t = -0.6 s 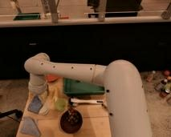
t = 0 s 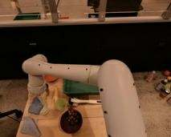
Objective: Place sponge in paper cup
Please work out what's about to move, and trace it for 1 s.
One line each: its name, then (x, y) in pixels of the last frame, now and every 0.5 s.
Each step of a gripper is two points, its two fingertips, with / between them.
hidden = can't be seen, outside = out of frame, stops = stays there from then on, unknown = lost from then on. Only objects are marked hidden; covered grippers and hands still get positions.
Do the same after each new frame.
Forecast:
robot's right gripper: (37, 106)/(36, 106) (43, 107)/(33, 106) (49, 107)/(28, 105)

